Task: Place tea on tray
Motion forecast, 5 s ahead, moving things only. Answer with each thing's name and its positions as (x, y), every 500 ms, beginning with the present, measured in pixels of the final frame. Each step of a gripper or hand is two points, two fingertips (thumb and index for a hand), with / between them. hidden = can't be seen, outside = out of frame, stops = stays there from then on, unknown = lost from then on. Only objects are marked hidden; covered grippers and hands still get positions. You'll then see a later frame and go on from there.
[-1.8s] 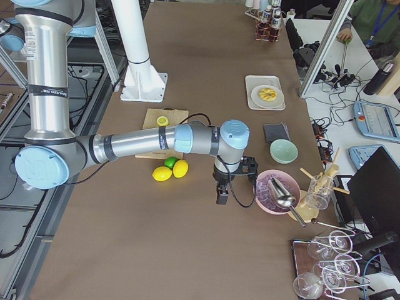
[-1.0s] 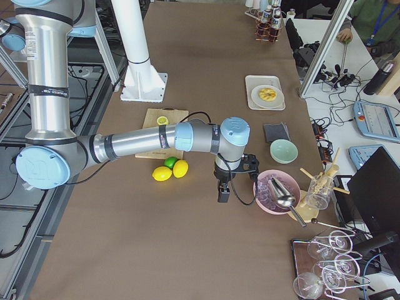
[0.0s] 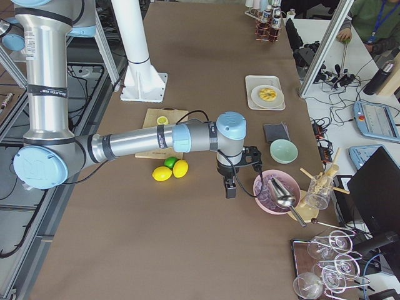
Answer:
right gripper: (231, 198)/(230, 190) (239, 187)/(238, 179) (247, 176)/(245, 168) (254, 163)/(252, 156) (259, 139)/(257, 133) (257, 130)/(256, 124) (255, 124)/(253, 118) stops
human hand on the left: (350, 39)/(345, 42) outside outside outside (355, 9)/(352, 6) outside outside outside outside outside outside

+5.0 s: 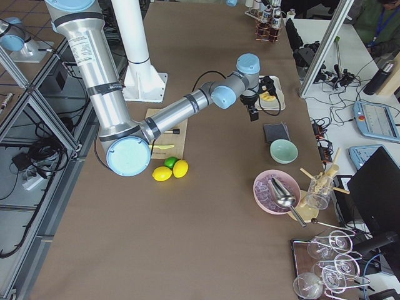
bottle of dark tea with white cap: (264, 22) (264, 22) (264, 22) (264, 21) (266, 12) (267, 3) (260, 10) (252, 22) hidden hidden hidden
left gripper: (269, 9)/(269, 6) (269, 9)/(269, 6) (269, 9)/(269, 7) (269, 9)/(269, 7) outside outside outside (252, 10)/(251, 7) (244, 21)/(243, 18) (232, 37)/(231, 34) (220, 53)/(219, 50)
right gripper: (255, 121)/(253, 115) (255, 121)/(253, 115) (255, 121)/(253, 115) (255, 121)/(253, 115) (255, 121)/(253, 115) (255, 121)/(253, 115) (252, 108)/(250, 103) (248, 92)/(247, 87) (246, 87)/(244, 82) (244, 86)/(243, 81) (242, 86)/(241, 81)

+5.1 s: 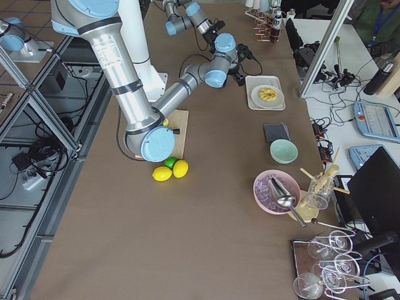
left gripper: (217, 56)/(217, 53) (217, 60)/(216, 58) (217, 59)/(216, 55) (217, 48)/(217, 44) (220, 33)/(219, 29) (222, 18)/(221, 14) (224, 6)/(223, 3) stops
right gripper: (242, 86)/(241, 81) (242, 86)/(241, 81) (242, 85)/(240, 80) (240, 82)/(239, 77) (234, 74)/(233, 70) (227, 67)/(227, 63) (222, 62)/(222, 58) (221, 64)/(221, 60) (221, 65)/(220, 61) stops

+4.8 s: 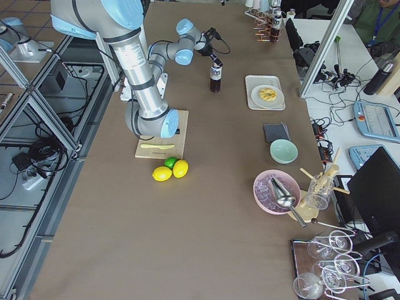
bottle of dark tea with white cap: (216, 77) (216, 76) (219, 73) (234, 64) (244, 65) (252, 67) (261, 69) (261, 69) (261, 69) hidden hidden
right gripper: (220, 66)/(219, 63) (219, 64)/(219, 61) (222, 61)/(221, 58) (239, 50)/(238, 48) (249, 51)/(248, 49) (258, 54)/(257, 51) (267, 56)/(266, 54) (270, 57)/(269, 54) (273, 57)/(272, 54) (265, 83)/(266, 79) (257, 110)/(260, 106)

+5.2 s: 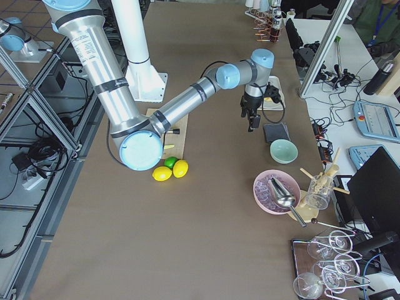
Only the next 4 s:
right gripper: (250, 132)/(256, 127) (236, 168)/(243, 166) (221, 205)/(230, 204) (213, 227)/(222, 227) stops

